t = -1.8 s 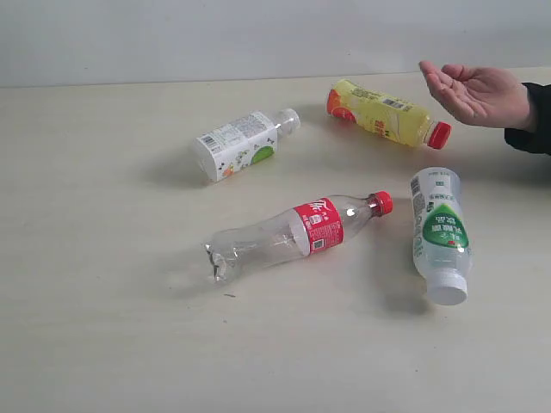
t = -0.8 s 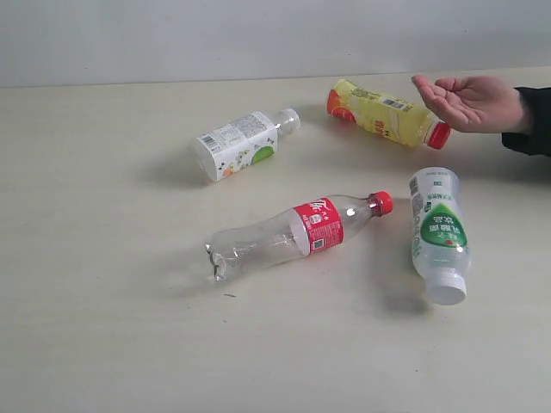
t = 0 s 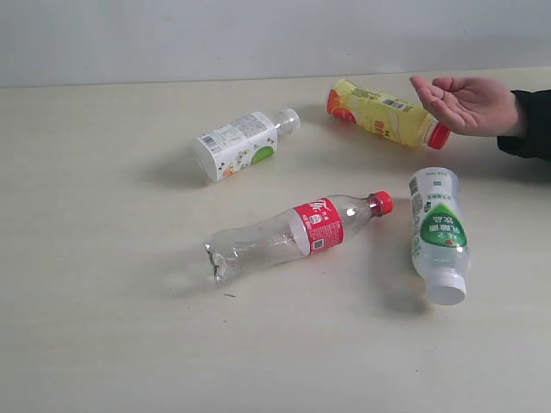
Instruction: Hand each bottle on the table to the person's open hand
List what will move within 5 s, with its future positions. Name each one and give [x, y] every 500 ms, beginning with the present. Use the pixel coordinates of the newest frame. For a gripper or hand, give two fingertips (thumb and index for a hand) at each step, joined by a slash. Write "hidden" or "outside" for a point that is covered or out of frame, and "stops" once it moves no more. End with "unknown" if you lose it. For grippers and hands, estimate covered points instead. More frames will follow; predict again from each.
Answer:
clear cola bottle with red label: [294, 234] [294, 234] [294, 234] [294, 234] [294, 234] [294, 234] [294, 234] [295, 233] [294, 225] [307, 191] [386, 126]
robot's left gripper: outside outside outside [170, 159]/[170, 159] [261, 198]/[282, 234] [269, 197]/[302, 262] [272, 219]/[303, 282] [276, 244]/[295, 281] [272, 235]/[292, 266] [267, 211]/[297, 236] [355, 134]/[400, 157]

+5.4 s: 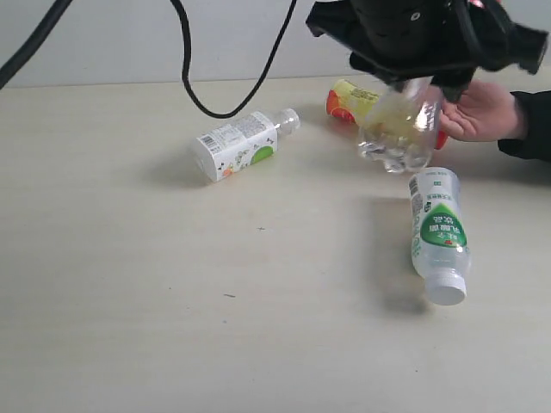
clear cola bottle with red label: [430, 77] [468, 62] [483, 55] [464, 65] [444, 82] [440, 84] [436, 84] [436, 86] [439, 87] [437, 93] [434, 99]
person's hand: [434, 88]/[413, 84] [434, 87]/[413, 86] [435, 88]/[413, 89] [435, 89]/[414, 94] [436, 89]/[414, 101] [437, 88]/[411, 105] [437, 87]/[409, 105] [437, 87]/[408, 105] [438, 87]/[408, 106] [440, 88]/[410, 111] [443, 89]/[411, 115]
robot's left gripper: [405, 79]/[461, 91] [521, 59]/outside [490, 89]/[530, 63] [504, 80]/[538, 51] [479, 111]/[505, 81] [468, 112]/[494, 84] [459, 110]/[494, 91] [445, 119]/[481, 100] [465, 107]/[502, 86] [465, 99]/[502, 77] [451, 131]/[485, 111]

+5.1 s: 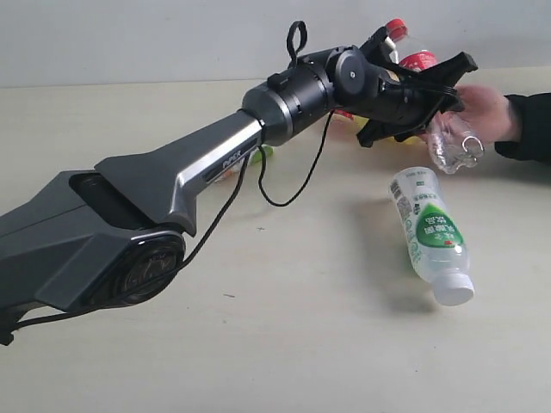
clear cola bottle with red label: [434, 101] [436, 99] [437, 98] [439, 98] [441, 98] [454, 99] [470, 96] [484, 89] hidden hidden hidden
white bottle with green label: [432, 233] [422, 234] [411, 234] [395, 235] [385, 235] stops
person's hand: [443, 89]/[412, 116] [444, 88]/[414, 116] [444, 87]/[417, 116] [445, 87]/[417, 116] [447, 87]/[418, 117] [453, 87]/[417, 128] [471, 83]/[420, 113] [495, 76]/[424, 76] outside outside [426, 90]/[400, 93]
robot's left gripper: [449, 131]/[482, 111] [453, 128]/[486, 107] [454, 128]/[486, 105] [458, 128]/[490, 104] [459, 127]/[491, 104] [456, 129]/[502, 96] [467, 102]/[523, 68] [450, 66]/[451, 65] outside [218, 99]/[218, 100] [142, 109]/[143, 109]

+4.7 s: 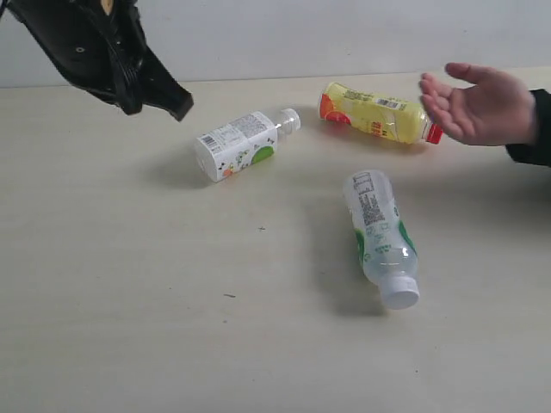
person's hand: [447, 68]/[422, 76] [412, 104]/[385, 105] [424, 82]/[400, 77] [425, 87]/[403, 86] [424, 88]/[401, 88] [424, 89]/[400, 90] [424, 90]/[401, 92] stops
robot's left gripper: [136, 92]/[137, 92] [167, 116]/[168, 116] [143, 188]/[143, 188] [92, 247]/[93, 247] [91, 253]/[91, 253] stops
robot's right gripper: outside outside outside outside outside [531, 68]/[531, 68] [425, 173]/[429, 172] [361, 222]/[421, 223] [335, 214]/[394, 207] [337, 236]/[394, 231] [336, 243]/[380, 242]

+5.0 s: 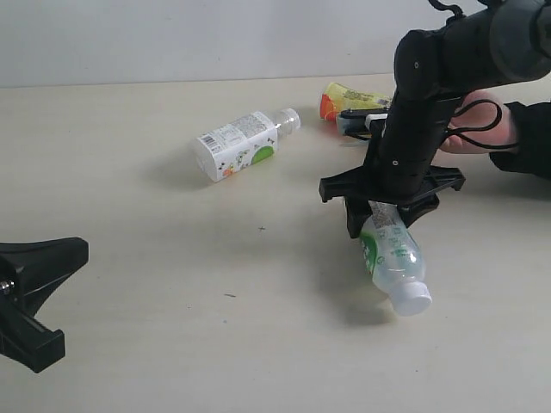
white bottle with green label: [387, 242] [415, 182] [470, 78] [465, 100] [468, 114] [477, 123] [486, 131] hidden hidden hidden hidden
person's hand: [424, 91]/[399, 95] [423, 91]/[397, 96] [423, 90]/[396, 97] [425, 90]/[398, 95] [444, 93]/[407, 97] [474, 99]/[421, 103] [504, 105]/[435, 108] [488, 108]/[442, 112] [473, 111]/[448, 116] [461, 112]/[454, 117] [463, 106]/[457, 106]
robot's right gripper: [336, 243]/[380, 242] [349, 189]/[396, 186] [425, 73]/[474, 74] [419, 120]/[464, 116] [410, 118]/[462, 113] [413, 96]/[472, 91] [430, 3]/[496, 3] outside outside [409, 6]/[451, 3] [368, 38]/[412, 20]

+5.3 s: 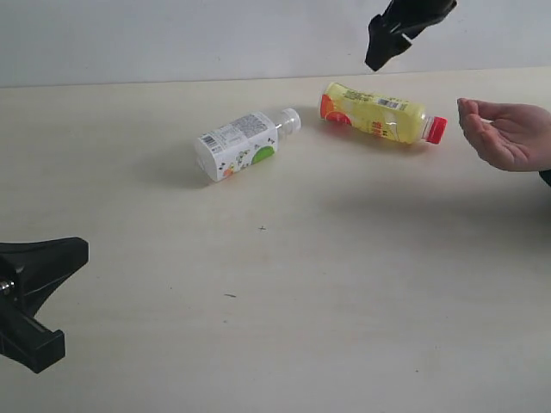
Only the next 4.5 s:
yellow bottle with red cap: [381, 114] [380, 115] [379, 116] [378, 118] [377, 105] [360, 19] hidden hidden [539, 24] [536, 36]
person's hand: [465, 102]/[459, 100] [457, 112]/[451, 114] [455, 117]/[449, 120] [454, 119]/[449, 123] [455, 116]/[449, 123] [454, 120]/[447, 125] stops
robot's right gripper: [364, 81]/[399, 56] [361, 143]/[389, 118] [362, 140]/[388, 115] [359, 156]/[383, 133] [358, 143]/[379, 123] [335, 56]/[370, 39] outside outside [492, 68]/outside [523, 65]/outside

